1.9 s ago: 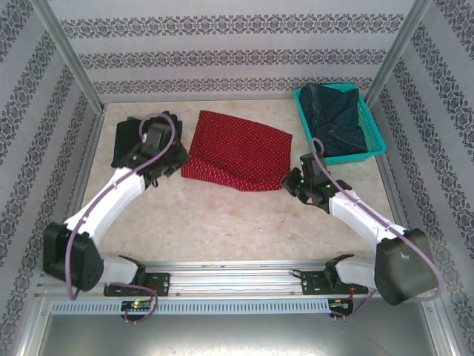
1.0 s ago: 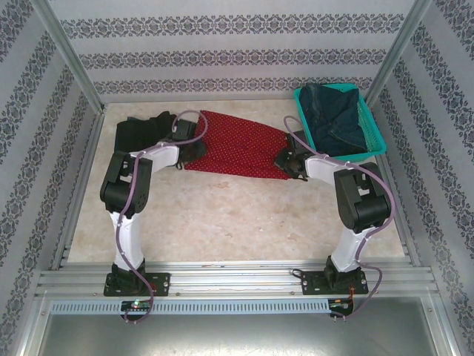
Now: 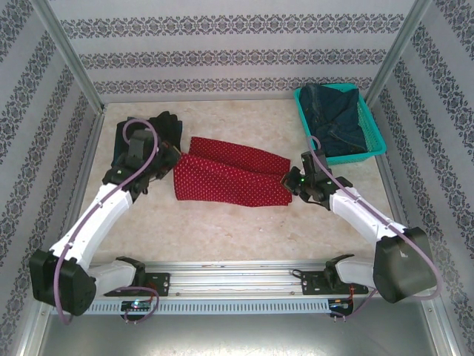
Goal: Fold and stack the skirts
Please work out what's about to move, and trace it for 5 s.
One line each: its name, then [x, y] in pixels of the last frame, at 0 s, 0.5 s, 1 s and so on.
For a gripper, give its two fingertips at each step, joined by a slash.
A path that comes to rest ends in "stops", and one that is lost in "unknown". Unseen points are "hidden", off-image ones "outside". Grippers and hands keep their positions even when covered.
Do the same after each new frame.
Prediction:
robot's left gripper: [176, 155]/[176, 154] [182, 137]/[182, 137] [185, 122]/[185, 122] [185, 128]/[186, 128] [184, 135]/[184, 135] [183, 138]/[202, 126] [200, 174]/[220, 162] [197, 182]/[217, 169] [197, 198]/[216, 185] [207, 153]/[225, 140] [202, 150]/[221, 138]
robot's right gripper: [284, 182]/[284, 182] [286, 168]/[286, 168] [289, 163]/[289, 163] [287, 162]/[287, 163] [281, 160]/[283, 162] [274, 138]/[288, 154] [261, 153]/[277, 167] [251, 156]/[269, 168] [243, 147]/[261, 158] [236, 132]/[252, 145] [251, 140]/[268, 154]

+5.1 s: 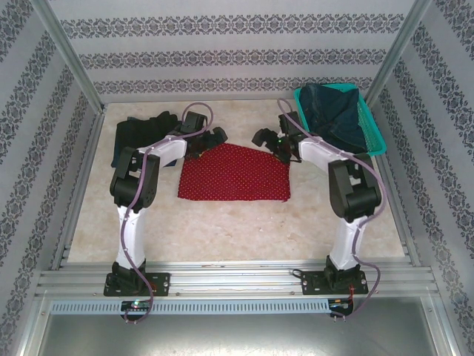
robot's left gripper: [204, 150]/[222, 139] [206, 156]/[224, 144] [218, 167]/[236, 155] [218, 194]/[233, 178] [218, 188]/[233, 171] [186, 172]/[209, 163] [189, 183]/[201, 180] [189, 184]/[201, 180] [189, 184]/[200, 181] [193, 191]/[203, 187] [201, 193]/[210, 189]
robot's right gripper: [256, 142]/[274, 155] [264, 159]/[282, 171] [249, 166]/[268, 178] [244, 177]/[260, 192] [270, 173]/[288, 186] [276, 179]/[294, 189] [274, 180]/[288, 188] [278, 180]/[288, 188] [276, 181]/[276, 182] [285, 170]/[286, 171] [250, 161]/[251, 161]

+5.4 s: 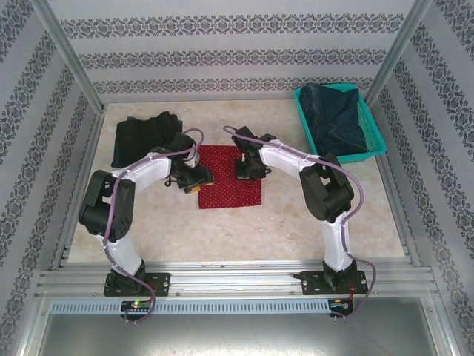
robot's left gripper: [200, 188]/[211, 183] [198, 189]/[204, 186] [198, 189]/[201, 188] [198, 189]/[202, 187] [198, 189]/[202, 187] [191, 187]/[201, 182] [178, 178]/[188, 173] [216, 181]/[224, 177] [212, 173]/[221, 170] [197, 159]/[210, 156] [198, 165]/[206, 165]
robot's right gripper: [244, 178]/[245, 178] [239, 175]/[240, 175] [219, 167]/[220, 168] [229, 174]/[230, 174] [239, 164]/[240, 164] [217, 174]/[223, 174] [209, 156]/[220, 159] [233, 158]/[234, 159] [233, 181]/[234, 182] [241, 152]/[251, 156] [239, 167]/[244, 168]

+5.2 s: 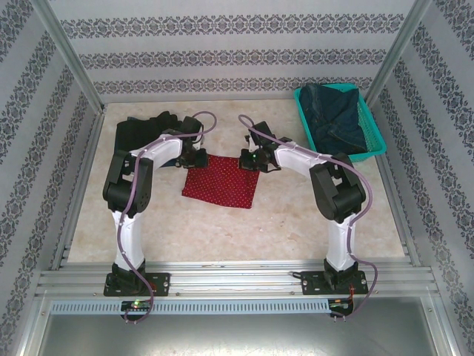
red polka-dot skirt: [221, 182] [224, 181] [223, 181] [221, 182] [220, 181] [220, 181] [220, 181] [216, 179] [212, 176] [204, 165] [177, 138]
robot's left gripper: [198, 165]/[203, 165] [200, 166]/[208, 164] [190, 159]/[212, 153] [202, 187]/[221, 178] [188, 178]/[209, 171] [184, 179]/[199, 176] [196, 178]/[200, 177] [190, 176]/[191, 176] [185, 175]/[186, 175] [180, 151]/[181, 151] [158, 126]/[159, 126]
robot's right gripper: [242, 166]/[242, 166] [248, 169]/[254, 170] [239, 174]/[239, 174] [242, 186]/[242, 186] [244, 185]/[245, 185] [244, 185]/[244, 185] [244, 185]/[244, 185] [242, 182]/[243, 183] [238, 168]/[254, 175] [262, 144]/[286, 153] [275, 148]/[299, 158]

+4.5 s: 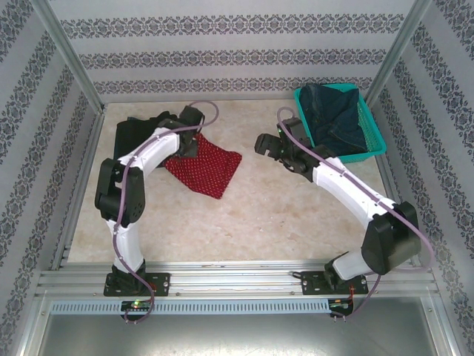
red polka-dot skirt: [204, 165] [177, 138] [158, 136] [144, 135] stops
robot's left gripper: [180, 151]/[182, 152] [158, 126]/[160, 126] [128, 131]/[130, 131] [117, 132]/[118, 132] [115, 138]/[121, 136] [101, 128]/[123, 115] [151, 150]/[165, 133] [151, 134]/[165, 116] [143, 129]/[155, 113] [119, 140]/[138, 125] [115, 147]/[136, 132]
robot's right gripper: [262, 144]/[286, 152] [275, 148]/[299, 158] [274, 149]/[299, 158] [273, 149]/[297, 159] [273, 149]/[297, 159] [272, 151]/[296, 161] [270, 153]/[293, 163] [290, 147]/[315, 157] [333, 129]/[354, 140] [330, 117]/[346, 123] [330, 130]/[338, 132]

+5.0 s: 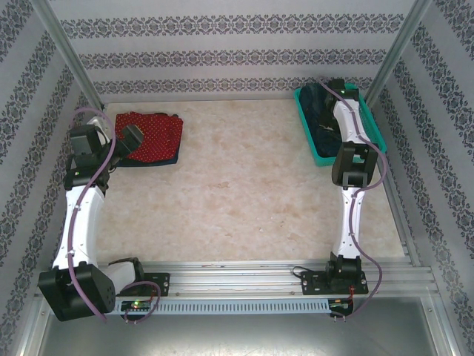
blue denim skirt: [330, 120] [326, 102] [322, 83] [242, 108] [238, 163] [241, 173] [242, 170] [243, 167] [242, 169] [242, 169] [241, 163]
robot's left gripper: [115, 147]/[136, 132] [114, 150]/[136, 135] [120, 147]/[141, 133] [147, 136]/[169, 128] [156, 140]/[177, 133] [187, 175]/[208, 171] [212, 172]/[214, 171] [188, 101]/[207, 93] [187, 156]/[210, 148] [194, 208]/[200, 204] [192, 161]/[192, 160]
robot's right gripper: [331, 130]/[338, 132] [342, 111]/[343, 111] [322, 28]/[322, 28] [263, 38]/[263, 38] [277, 117]/[288, 121] [270, 138]/[292, 143] [266, 144]/[288, 150] [269, 164]/[291, 172] [299, 186]/[313, 202] [294, 180]/[308, 196] [303, 187]/[303, 187]

